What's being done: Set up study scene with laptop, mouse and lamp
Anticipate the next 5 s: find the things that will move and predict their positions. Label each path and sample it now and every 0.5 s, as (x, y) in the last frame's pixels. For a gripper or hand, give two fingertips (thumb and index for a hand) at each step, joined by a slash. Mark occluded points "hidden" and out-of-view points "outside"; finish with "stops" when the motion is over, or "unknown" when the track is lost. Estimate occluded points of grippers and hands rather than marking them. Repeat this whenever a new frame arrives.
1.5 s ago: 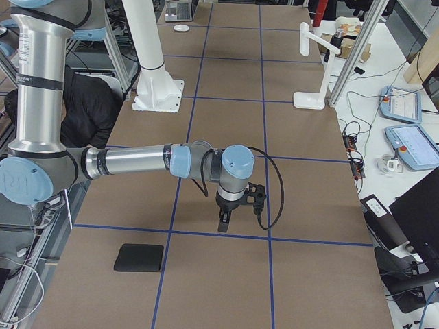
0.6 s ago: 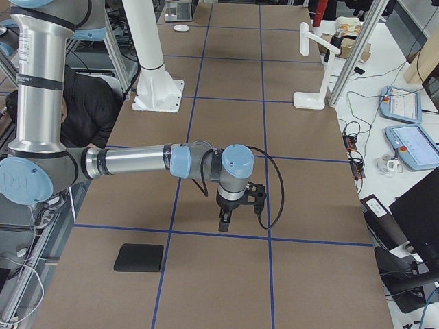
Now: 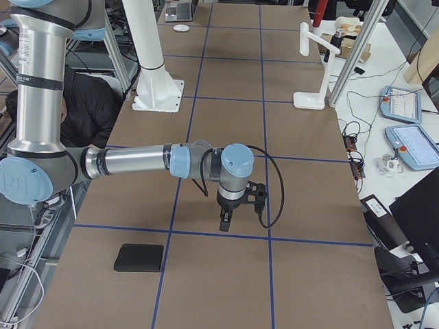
grey open laptop: (181, 10) (181, 10) (181, 10) (181, 10) (181, 10) (181, 10) (181, 10) (182, 9) (183, 8) (185, 8) (190, 4)
robot's right gripper: (227, 204)/(224, 227) (231, 200)/(229, 224) (243, 192)/(242, 215) (241, 197)/(240, 220) (237, 195)/(235, 218) (230, 192)/(227, 216) (229, 189)/(226, 213) (228, 186)/(225, 209) (228, 185)/(225, 208) (227, 186)/(224, 209) (225, 187)/(222, 211)

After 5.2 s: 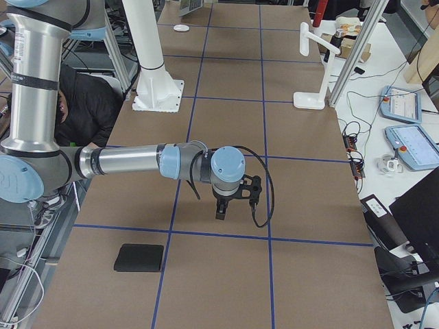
grey open laptop: (193, 2) (210, 4) (226, 6) (229, 17) (227, 30) (224, 46) (223, 60) (226, 63) (229, 67) (233, 70) (237, 69)
hand on the right: outside outside outside outside (57, 103)/(55, 92) (64, 101)/(63, 90) (71, 100)/(71, 88) outside outside outside outside
robot's left gripper: outside outside outside outside outside (238, 13)/(239, 14) (239, 28)/(240, 28) (240, 32)/(241, 32) (246, 38)/(246, 38) (253, 45)/(254, 45) (259, 46)/(260, 46)

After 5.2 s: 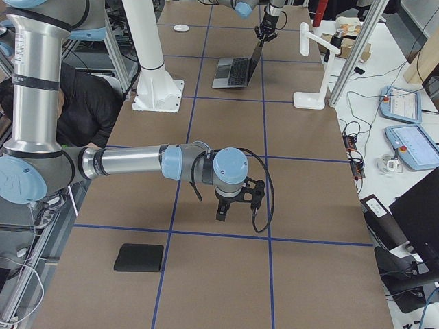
robot's left gripper: (260, 46)/(261, 47) (261, 46)/(262, 47) (263, 47)/(263, 48) (263, 48)/(263, 48) (263, 48)/(264, 48) (263, 49)/(264, 49) (262, 50)/(265, 50) (257, 46)/(271, 48) (257, 40)/(272, 43) (259, 29)/(274, 32) (258, 23)/(269, 28)
robot's right gripper: (229, 190)/(223, 214) (232, 190)/(226, 214) (235, 191)/(229, 215) (236, 192)/(230, 216) (237, 191)/(231, 215) (237, 191)/(231, 215) (237, 191)/(231, 215) (237, 191)/(230, 215) (237, 190)/(231, 214) (237, 186)/(231, 210) (229, 189)/(225, 213)

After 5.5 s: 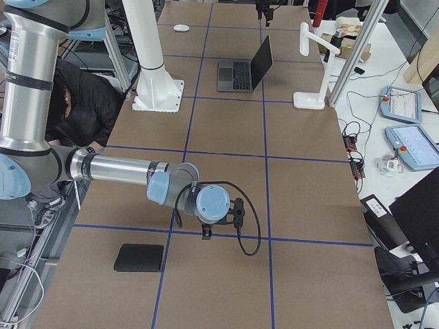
black mouse pad: (139, 258) (139, 258) (139, 258) (139, 258) (139, 258) (137, 258) (135, 257) (132, 255) (138, 246) (151, 225) (167, 195)
green-handled reacher tool: (74, 177) (74, 177) (73, 178) (71, 179) (68, 182) (65, 183) (65, 183) (67, 182) (70, 181) (73, 178) (73, 177)
hand on the right: outside outside outside (73, 156)/(77, 169) (68, 156)/(72, 170) (65, 156)/(69, 170) (63, 156)/(68, 171) (65, 157)/(71, 171) (69, 157)/(74, 171) outside outside
robot's left gripper: (260, 20)/(267, 27) (257, 17)/(263, 24) (252, 14)/(256, 21) (249, 11)/(252, 18) stops
robot's right gripper: (208, 204)/(206, 229) (185, 223)/(188, 248) (171, 232)/(178, 255) (164, 238)/(171, 261) (157, 241)/(163, 263) (148, 243)/(155, 265) (145, 245)/(151, 266) (146, 252)/(147, 255) (153, 242)/(153, 242) (164, 210)/(164, 211) (177, 178)/(177, 178)

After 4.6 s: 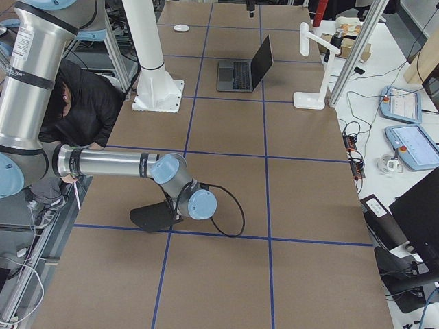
black mouse pad: (155, 217) (172, 186) (191, 161) (203, 141) (213, 124) (217, 127) (222, 126) (227, 125) (232, 124) (236, 121) (234, 117)
green-handled reacher tool: (73, 176) (73, 177) (71, 179) (68, 181) (65, 181) stops
hand on the left: (75, 179)/(73, 183) outside outside outside (67, 179)/(64, 184) stops
hand on the right: outside outside outside outside (62, 160)/(66, 175) (61, 160)/(65, 175) (59, 158)/(64, 174) (56, 155)/(63, 173) (54, 152)/(62, 172) stops
robot's left gripper: (249, 11)/(251, 17) (249, 11)/(251, 17) (245, 11)/(245, 19) (238, 11)/(237, 19) (235, 11)/(233, 19) (235, 12)/(233, 19) (235, 12)/(234, 19) (235, 12)/(234, 20) (237, 15)/(236, 23) stops
robot's right gripper: (167, 200)/(167, 200) (183, 171)/(183, 171) (202, 148)/(202, 149) (214, 126)/(214, 126) (222, 112)/(222, 112) (224, 117)/(224, 117) (226, 120)/(226, 120) (235, 116)/(234, 116) (241, 113)/(241, 113) (244, 109)/(244, 109) (244, 106)/(244, 106)

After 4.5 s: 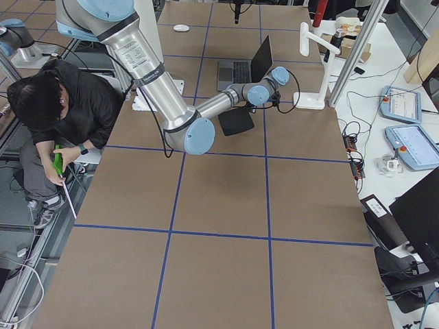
black mouse pad: (236, 121) (234, 117) (233, 115) (231, 113) (230, 112) (229, 112) (230, 112) stops
hand on the left: (64, 180)/(62, 186) (65, 180)/(64, 186) (66, 180)/(65, 186) (69, 181)/(67, 187) (70, 181)/(68, 187) (70, 182)/(68, 188) (70, 182)/(68, 187) (68, 181)/(66, 186) (65, 175)/(63, 181) (62, 168)/(59, 173) (58, 162)/(57, 167)
hand on the right: (54, 151)/(62, 172) (54, 151)/(63, 172) (56, 152)/(65, 172) (59, 156)/(67, 173) (59, 158)/(69, 174) (59, 159)/(70, 174) stops
robot's left gripper: (237, 16)/(236, 23) (238, 16)/(236, 23) (238, 16)/(236, 23) (238, 16)/(237, 23) (238, 16)/(237, 24) (238, 16)/(237, 24) (238, 16)/(237, 24) (238, 17)/(237, 25) (239, 18)/(238, 26) (237, 17)/(236, 25) (227, 14)/(227, 21)
robot's right gripper: (244, 109)/(244, 109) (244, 106)/(244, 106) (241, 103)/(241, 103) (240, 103)/(240, 103) (242, 102)/(242, 102) (241, 103)/(241, 103) (241, 98)/(242, 104) (248, 90)/(250, 104) (256, 82)/(257, 96) (262, 81)/(262, 95) (261, 85)/(260, 99)

